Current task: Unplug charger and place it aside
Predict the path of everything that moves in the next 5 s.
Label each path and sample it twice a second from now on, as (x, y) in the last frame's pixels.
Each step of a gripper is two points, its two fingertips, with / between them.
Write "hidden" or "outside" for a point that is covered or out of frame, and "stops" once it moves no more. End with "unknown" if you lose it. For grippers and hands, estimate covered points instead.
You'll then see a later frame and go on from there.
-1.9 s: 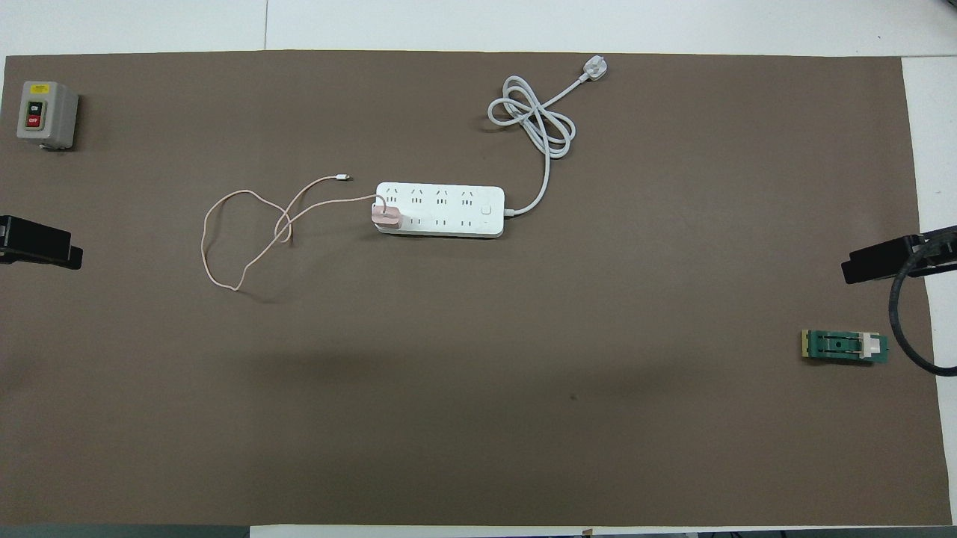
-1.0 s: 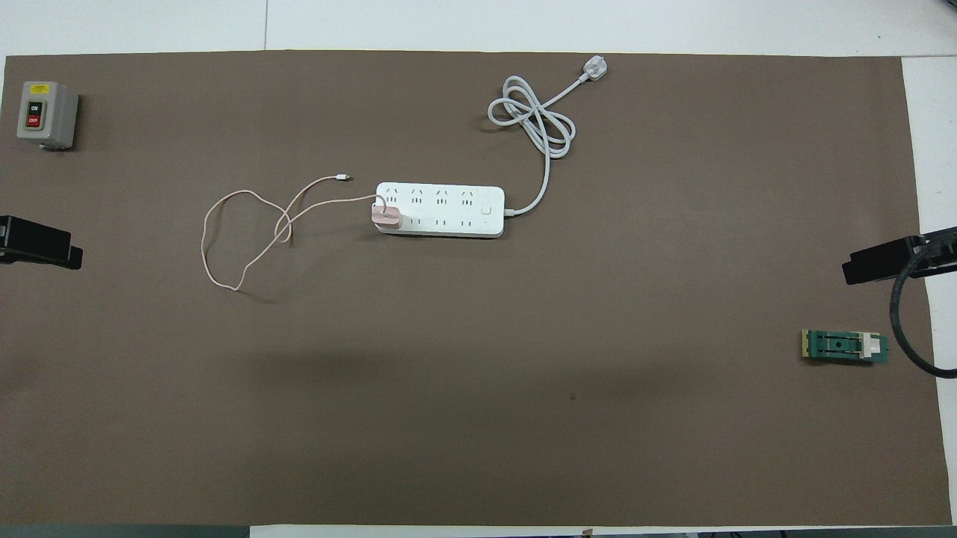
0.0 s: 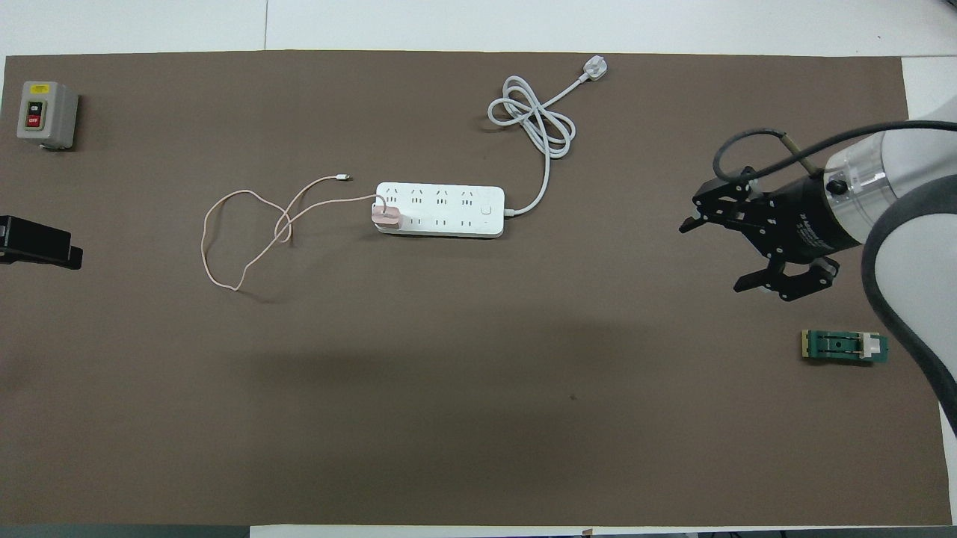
robot's left gripper: (71, 259)/outside (71, 259)/outside (61, 259)/outside (78, 261)/(8, 273) (73, 270)/outside (69, 272)/outside (82, 272)/(1, 288) (148, 232)/(89, 282) (205, 193)/(187, 259) (266, 155)/(265, 217) (338, 166)/(341, 223)
robot's right gripper: (735, 281)/(685, 228) (623, 254)/(601, 192) (555, 237)/(547, 179) (514, 222)/(512, 166) (488, 222)/(486, 171) (480, 227)/(475, 176) (476, 234)/(470, 185) stops

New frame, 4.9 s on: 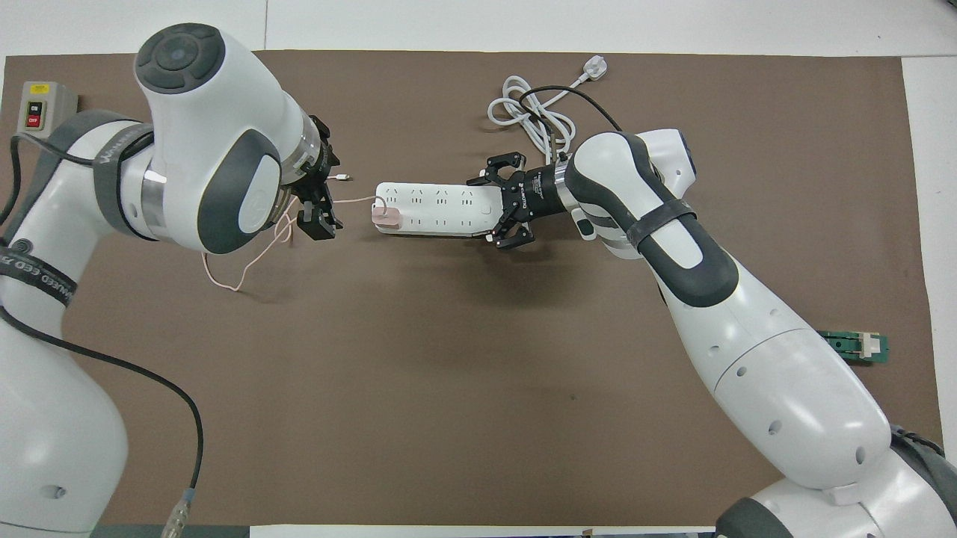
pink charger with cable: (386, 217) (386, 217) (386, 217) (386, 217) (386, 217) (386, 217) (386, 217) (378, 221) (341, 229) (304, 239) (283, 245)
robot's left gripper: (330, 165)/(333, 223) (374, 168)/(377, 223) (384, 185)/(384, 238) (385, 189)/(384, 240) (387, 193)/(384, 237) (385, 209)/(384, 226) (385, 209)/(383, 226) (384, 208)/(381, 225) (344, 218)/(336, 236) (300, 241)/(282, 252) (307, 252)/(289, 256)

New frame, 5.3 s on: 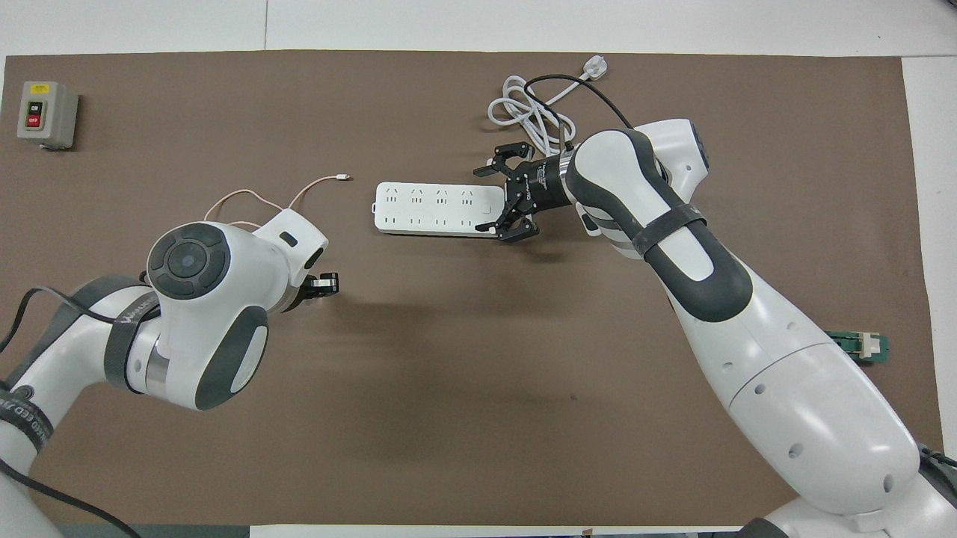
pink charger with cable: hidden (209, 320) (184, 330) (206, 334) (205, 345) (194, 353) stops
robot's left gripper: (318, 288)/(299, 290) (229, 321)/(209, 319) (190, 331)/(171, 328) (214, 333)/(197, 331) (213, 344)/(177, 341) (174, 343)/(121, 342) (116, 323)/(55, 323) (46, 302)/outside (33, 285)/outside (41, 237)/outside (49, 238)/outside
robot's right gripper: (478, 227)/(476, 177) (489, 223)/(483, 169) (529, 214)/(516, 153) (603, 205)/(581, 139) (656, 206)/(620, 145) (744, 202)/(684, 170) (836, 204)/(758, 201) (885, 237)/(806, 243) (899, 250)/(818, 258) stops

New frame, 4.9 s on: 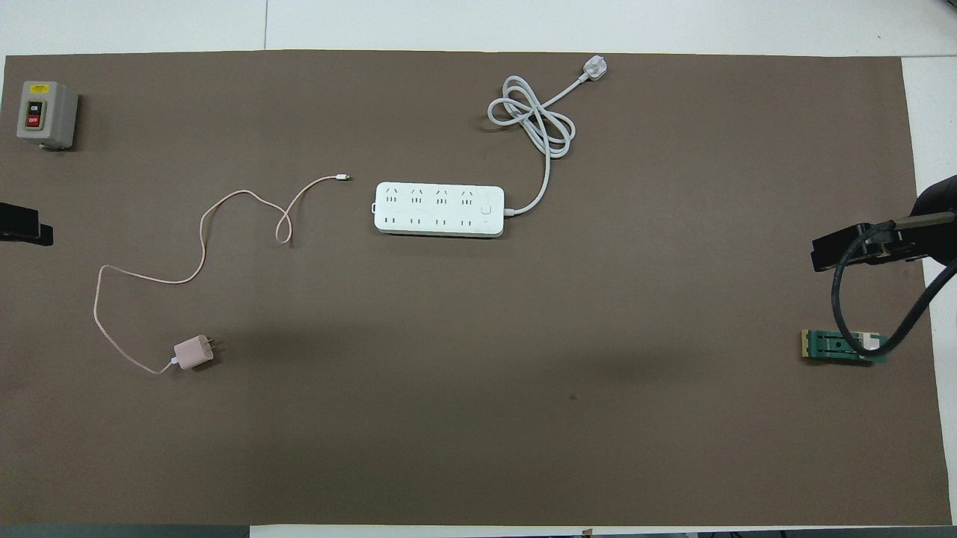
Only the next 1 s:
robot's left gripper: (41, 236)/outside (87, 236)/(10, 242) (89, 238)/(12, 244)

